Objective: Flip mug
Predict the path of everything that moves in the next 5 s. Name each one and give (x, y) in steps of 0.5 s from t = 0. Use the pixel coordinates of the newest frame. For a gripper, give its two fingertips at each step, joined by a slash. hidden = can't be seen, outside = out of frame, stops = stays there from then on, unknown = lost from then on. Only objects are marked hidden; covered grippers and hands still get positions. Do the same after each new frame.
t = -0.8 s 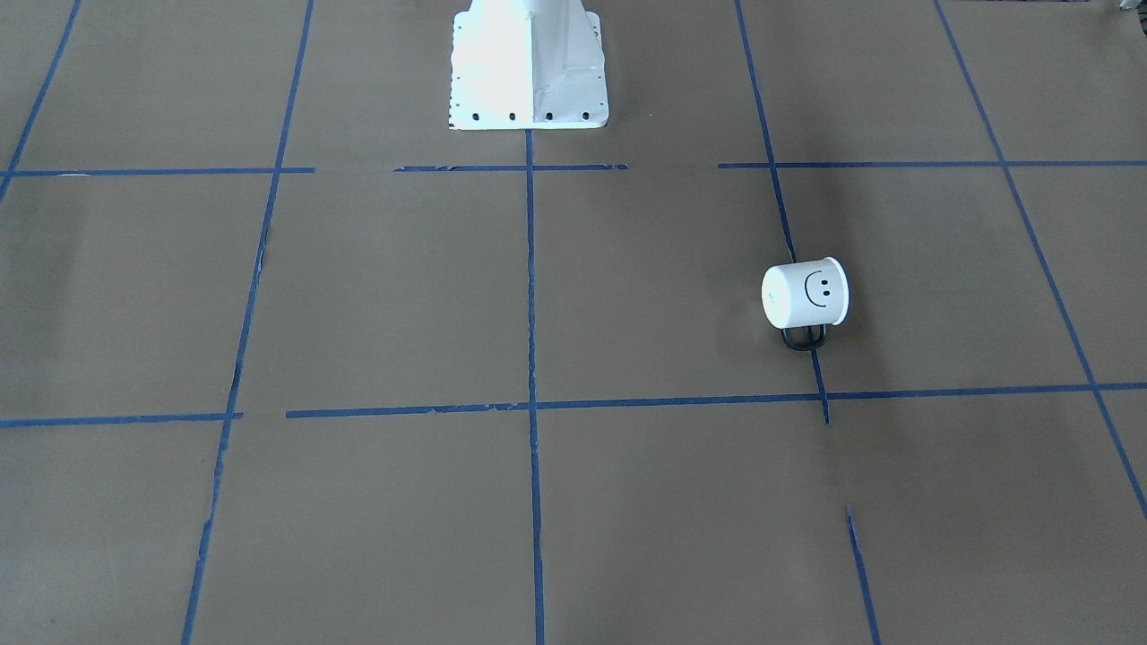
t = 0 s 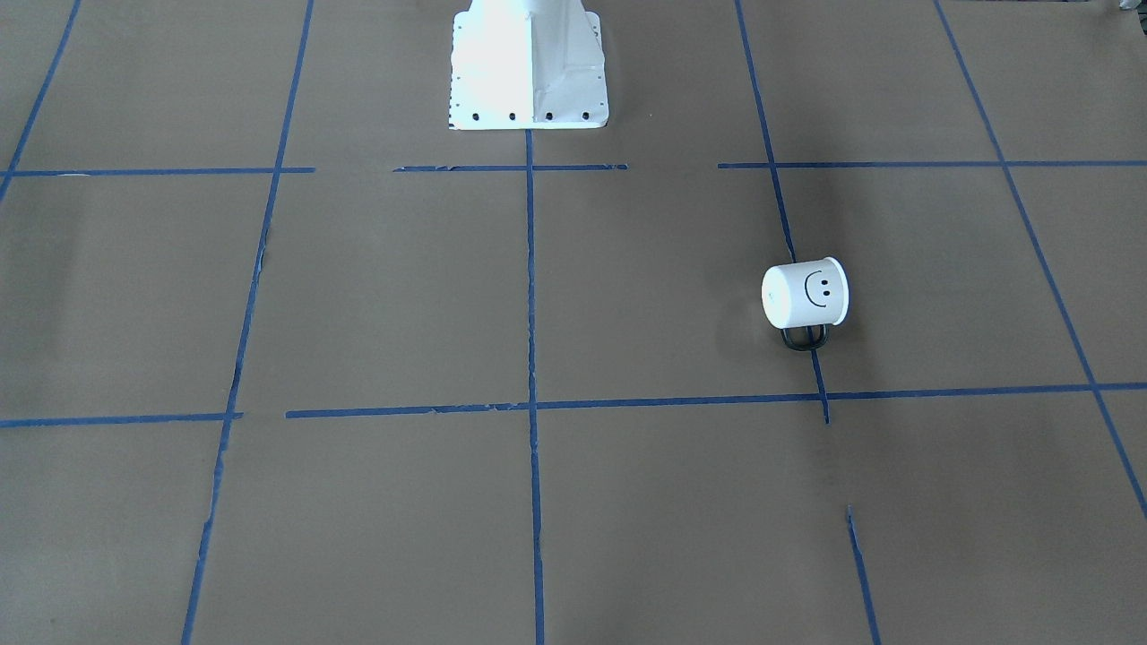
white smiley mug with black handle: (805, 296) (805, 296) (805, 296) (805, 296) (805, 296) (801, 296) (797, 296) (765, 300) (714, 308) (662, 312) (602, 305)
black robot gripper: outside outside outside (945, 259)/(992, 269) (849, 226)/(876, 249) (823, 249)/(845, 266) (796, 272)/(814, 283) (751, 287)/(766, 295) (694, 297)/(708, 302) (637, 306)/(649, 308) (577, 312)/(587, 308)

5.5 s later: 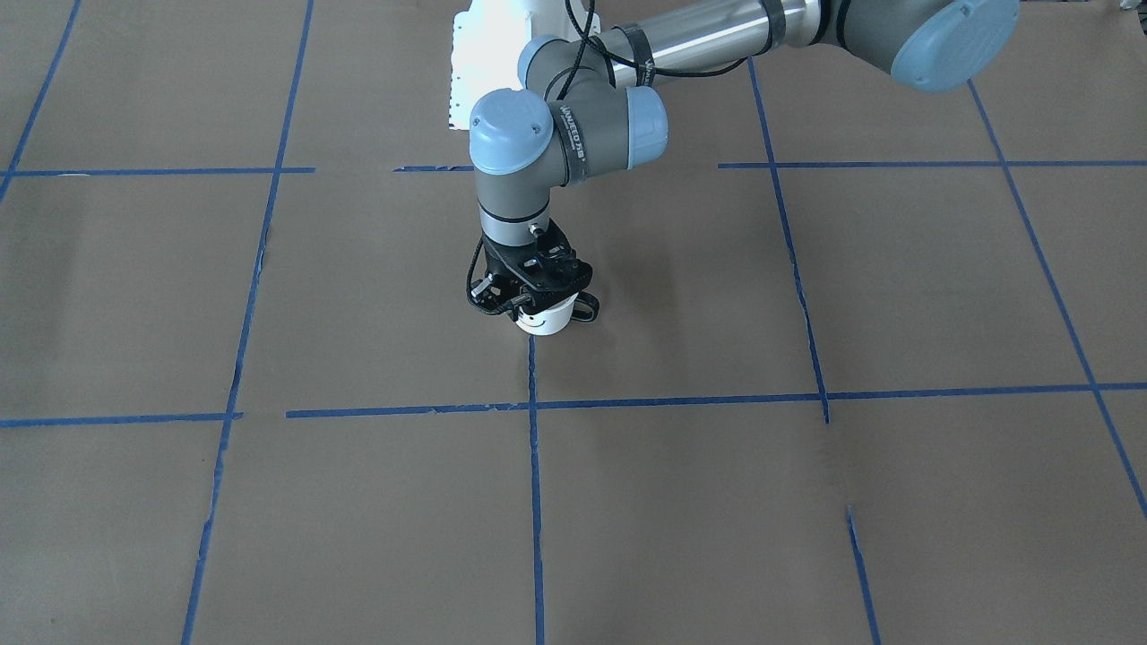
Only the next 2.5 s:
black robot gripper: (522, 317)/(529, 308) (623, 306)/(658, 301) (725, 294)/(787, 293) (792, 287)/(873, 288) outside outside

